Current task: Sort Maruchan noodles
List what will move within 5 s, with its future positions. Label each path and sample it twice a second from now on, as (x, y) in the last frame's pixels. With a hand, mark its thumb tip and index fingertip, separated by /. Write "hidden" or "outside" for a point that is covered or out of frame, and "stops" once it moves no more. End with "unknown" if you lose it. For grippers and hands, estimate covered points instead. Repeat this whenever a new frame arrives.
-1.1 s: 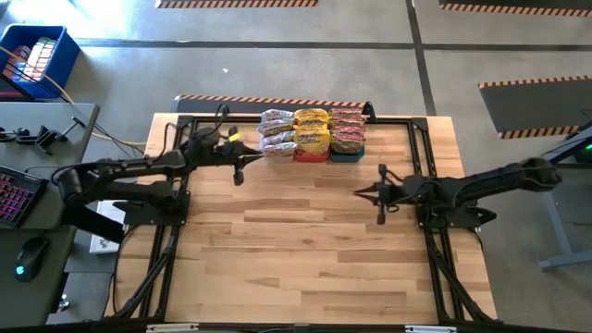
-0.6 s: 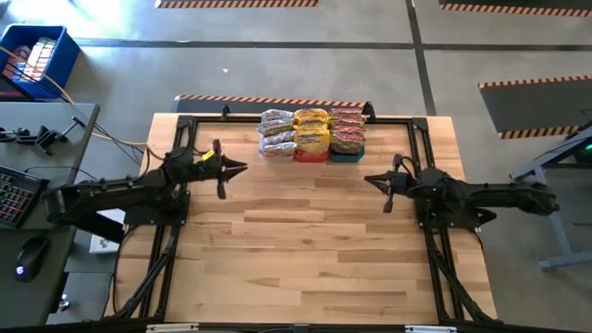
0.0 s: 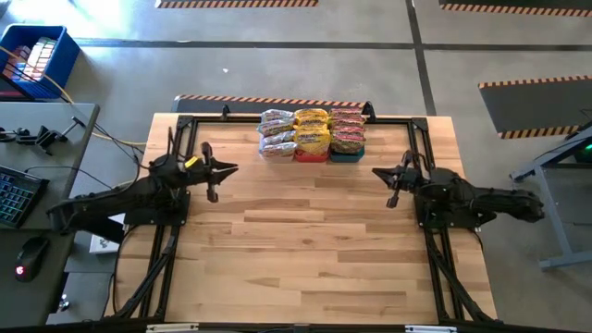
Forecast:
human hand: outside outside outside outside outside outside outside (41, 304)/(23, 285) (48, 280)/(29, 256) (40, 267)/(35, 249) (35, 265)/(35, 249)

